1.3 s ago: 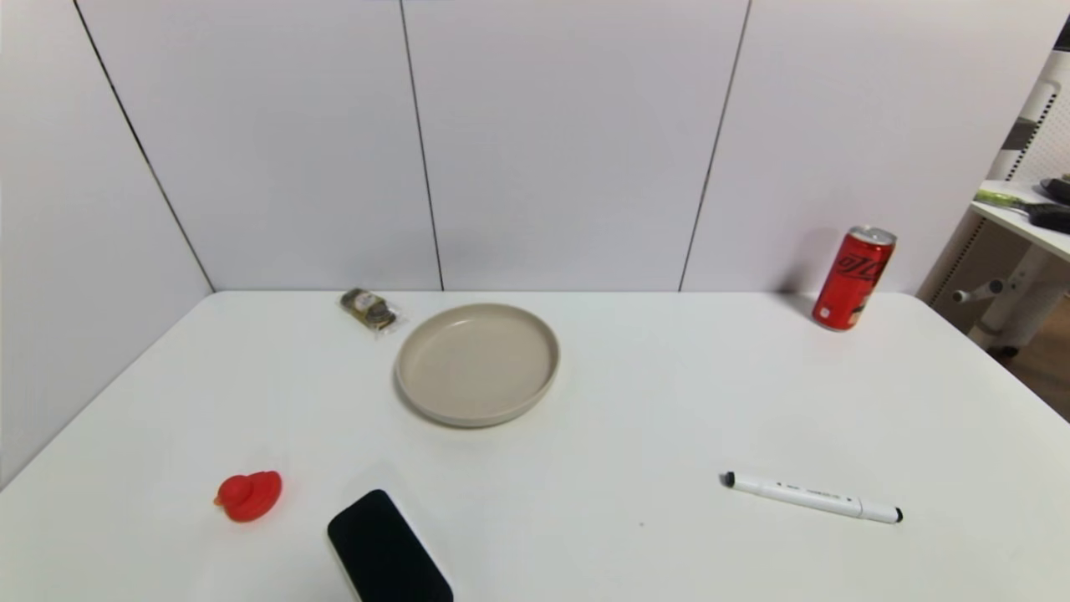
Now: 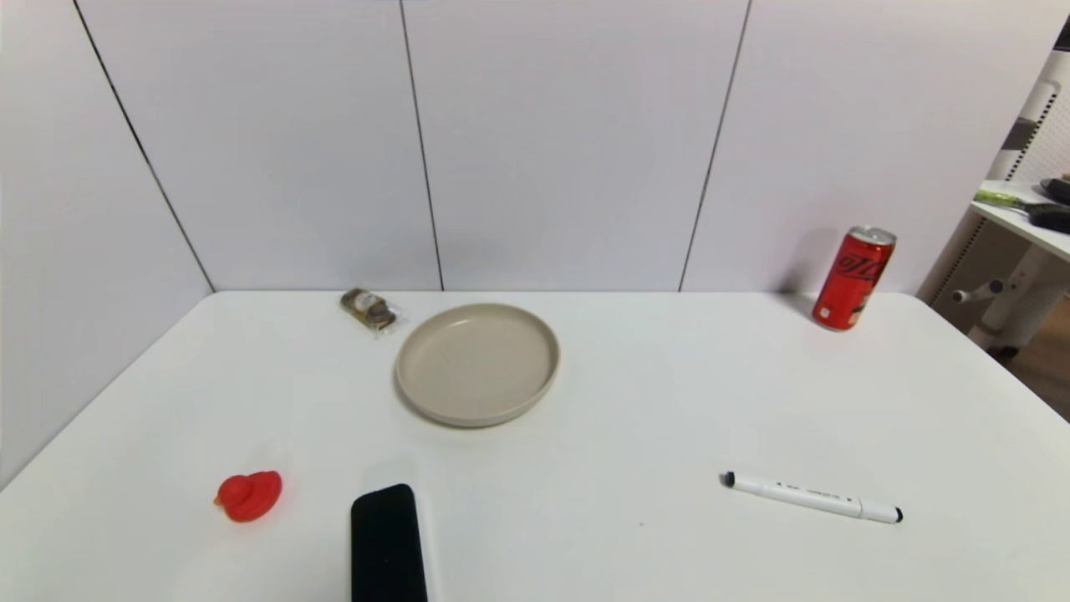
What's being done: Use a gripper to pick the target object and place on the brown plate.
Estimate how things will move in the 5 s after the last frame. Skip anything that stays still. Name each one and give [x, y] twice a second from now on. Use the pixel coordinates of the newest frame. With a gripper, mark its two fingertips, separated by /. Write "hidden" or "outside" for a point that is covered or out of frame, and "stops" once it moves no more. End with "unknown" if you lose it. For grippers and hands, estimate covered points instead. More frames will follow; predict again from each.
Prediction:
black and white rectangular device: [388, 552] [388, 552] [388, 552] [388, 552] [388, 552] [388, 552] [388, 552] [388, 552] [386, 553] [385, 552] [411, 469]
black two-finger gripper: outside outside [201, 275]/[300, 349] [245, 417]/[372, 450] [275, 502]/[405, 512] [306, 536]/[439, 522] [315, 553]/[447, 537] [321, 557]/[445, 540] [339, 562]/[428, 549] [347, 560]/[422, 548] [375, 471]/[445, 465]

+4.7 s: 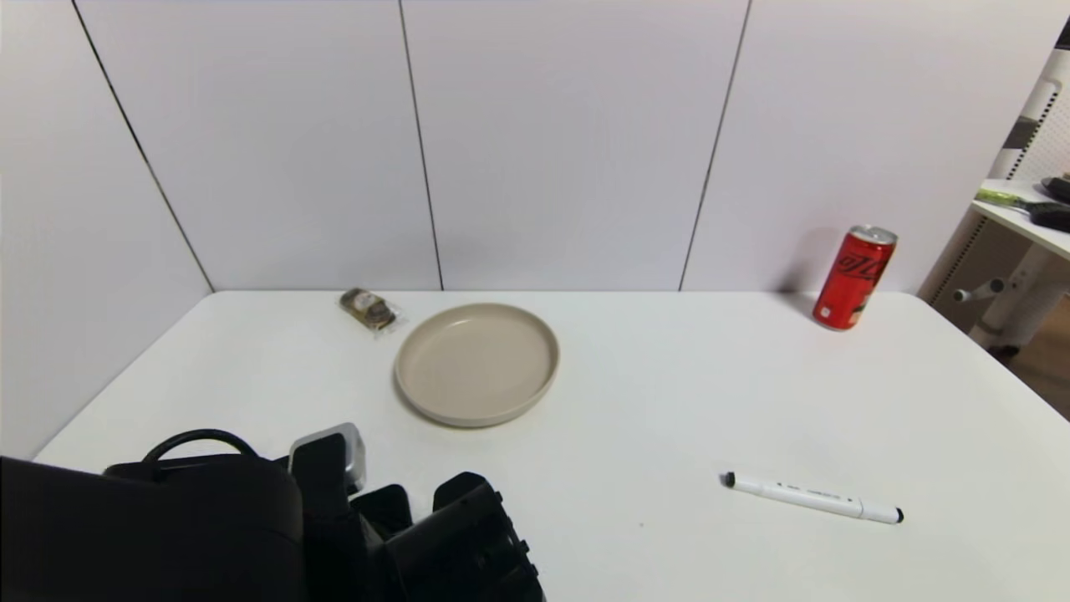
black and white rectangular device: [386, 550] [434, 397] [459, 358] [479, 348] stops
black two-finger gripper: [348, 559]/[423, 547] [399, 394]/[465, 392] [431, 349]/[488, 354] [458, 334]/[506, 345] [405, 268]/[450, 279] [332, 190]/[374, 198] [100, 273]/[206, 303] [18, 461]/[56, 504] outside outside outside

